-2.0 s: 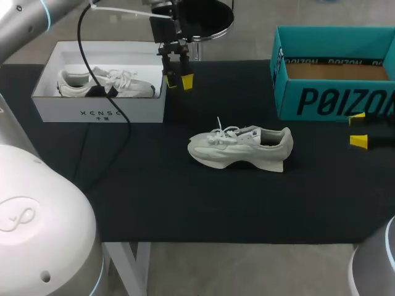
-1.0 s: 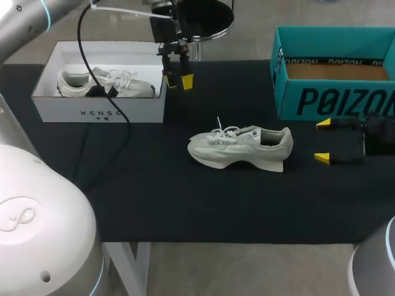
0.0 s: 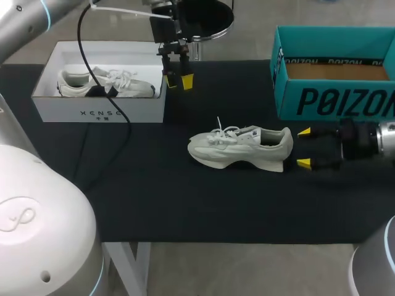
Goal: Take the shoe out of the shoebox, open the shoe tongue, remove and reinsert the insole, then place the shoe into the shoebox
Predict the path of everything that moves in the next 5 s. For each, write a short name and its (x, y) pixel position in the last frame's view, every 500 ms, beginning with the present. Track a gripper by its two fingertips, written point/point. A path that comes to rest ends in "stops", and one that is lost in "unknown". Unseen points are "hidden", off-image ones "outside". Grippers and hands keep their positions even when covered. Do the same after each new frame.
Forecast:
robot's left gripper: (174, 87)/(188, 88) (174, 87)/(188, 88) (174, 87)/(188, 88) (174, 87)/(188, 88) (174, 87)/(188, 88) (177, 90)/(192, 92) (202, 106)/(227, 108) (210, 123)/(236, 126) (205, 121)/(232, 125) (208, 111)/(239, 123) (218, 120)/(246, 136)
robot's right gripper: (298, 162)/(299, 139) (291, 165)/(291, 143) (282, 167)/(281, 145) (277, 168)/(277, 146) stops

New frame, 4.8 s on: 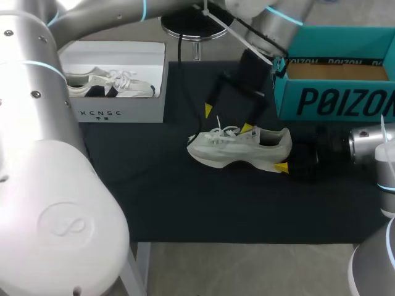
robot's left gripper: (210, 118)/(239, 132) (224, 117)/(252, 132) (243, 124)/(271, 139) (243, 125)/(269, 139) (243, 133)/(261, 141) (246, 130)/(249, 131) (232, 123)/(234, 123) (201, 129)/(203, 129) (193, 127)/(210, 130) (211, 106)/(242, 113) (260, 122)/(288, 140)

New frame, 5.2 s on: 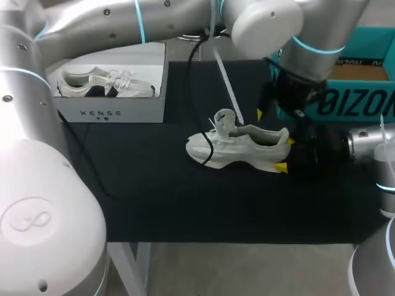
robot's left gripper: (264, 120)/(288, 142) (255, 109)/(265, 134) (248, 103)/(241, 128) (258, 122)/(247, 132) (252, 128)/(252, 128) (255, 137)/(255, 137) (251, 142)/(251, 142) (251, 152)/(251, 152) (254, 151)/(251, 156) (256, 151)/(253, 157) (254, 155)/(254, 156)

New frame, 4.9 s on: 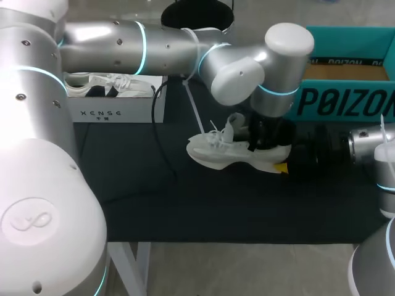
robot's left gripper: (254, 156)/(254, 156) (254, 152)/(254, 152) (255, 140)/(255, 140) (254, 130)/(254, 130) (255, 136)/(255, 136) (262, 139)/(258, 147) (262, 141)/(258, 148) (261, 143)/(261, 143) (265, 136)/(265, 136) (259, 138)/(259, 138) (255, 147)/(255, 147)

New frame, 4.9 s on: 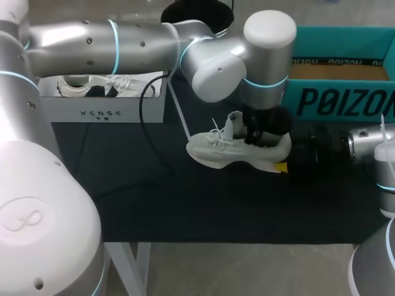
robot's left gripper: (254, 146)/(254, 146) (258, 147)/(254, 154) (257, 147)/(254, 153) (257, 154)/(256, 154) (260, 147)/(260, 147) (260, 141)/(260, 141) (259, 132)/(259, 132) (255, 143)/(255, 143) (255, 150)/(255, 150) (259, 146)/(256, 153) (258, 149)/(253, 158)

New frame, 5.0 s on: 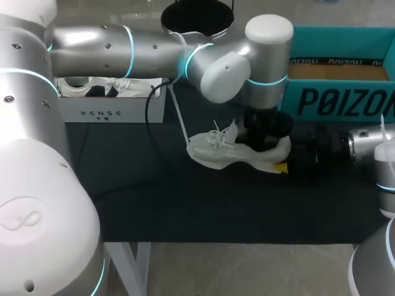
robot's left gripper: (258, 149)/(253, 158) (261, 152)/(259, 157) (260, 154)/(259, 156) (261, 150)/(261, 150) (263, 142)/(263, 142) (262, 132)/(262, 132) (257, 142)/(257, 142) (257, 149)/(257, 149) (260, 147)/(257, 153) (259, 148)/(254, 156) (263, 155)/(262, 158)

